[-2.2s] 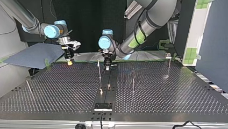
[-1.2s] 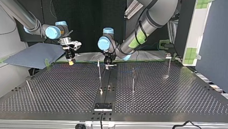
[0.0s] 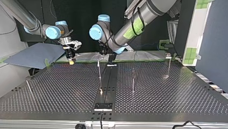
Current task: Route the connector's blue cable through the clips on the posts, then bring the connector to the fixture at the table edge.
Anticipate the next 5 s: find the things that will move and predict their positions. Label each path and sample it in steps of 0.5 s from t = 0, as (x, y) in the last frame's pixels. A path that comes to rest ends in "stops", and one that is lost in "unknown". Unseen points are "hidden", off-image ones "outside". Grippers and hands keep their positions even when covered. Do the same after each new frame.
yellow connector: (72, 62) (72, 62) (72, 62) (72, 62) (72, 62) (72, 62) (72, 62) (73, 62) (72, 62) (71, 62) (67, 64)
robot's left gripper: (104, 57) (100, 55) (101, 56) (102, 56) (99, 51) (100, 51) (101, 49) (106, 46) (109, 39) (113, 32) (119, 27)

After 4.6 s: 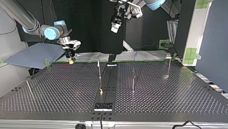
yellow connector: (71, 62) (65, 64) (56, 69) (43, 75) (35, 74) (33, 72) (32, 72) (31, 73) (30, 74) (29, 75) (28, 75)
thin blue cable: (121, 68) (118, 67) (114, 65) (107, 61) (101, 61) (100, 62) (100, 62) (99, 61) stops
robot's left gripper: (114, 31) (120, 25) (125, 20) (127, 18) (127, 18) (128, 19) (129, 20) stops
robot's right gripper: (72, 61) (68, 63) (60, 67) (45, 75) (36, 74) (36, 70) (32, 71) (27, 73) (29, 73) (32, 74) (29, 74)

